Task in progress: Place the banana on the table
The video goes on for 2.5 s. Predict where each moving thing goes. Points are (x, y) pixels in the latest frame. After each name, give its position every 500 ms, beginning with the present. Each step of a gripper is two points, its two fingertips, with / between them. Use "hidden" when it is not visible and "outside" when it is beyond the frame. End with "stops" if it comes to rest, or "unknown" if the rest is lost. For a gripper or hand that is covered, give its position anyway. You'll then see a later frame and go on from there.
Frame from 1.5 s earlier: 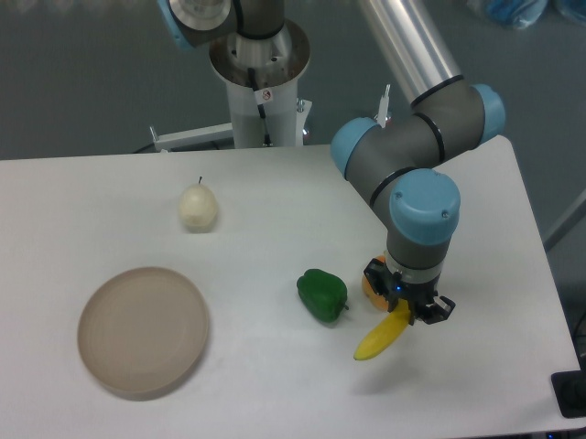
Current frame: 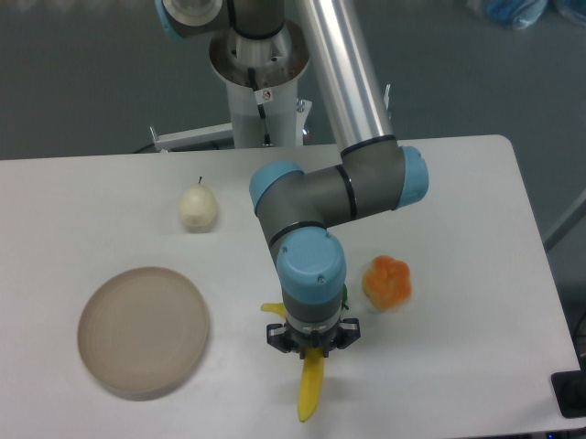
yellow banana: (308, 358) (297, 357) (294, 350) stops
gripper: (319, 354)/(308, 354) (310, 351)/(297, 353) (328, 344)/(277, 349) (364, 349)/(309, 346) (408, 341)/(358, 318) (452, 302)/(411, 269)

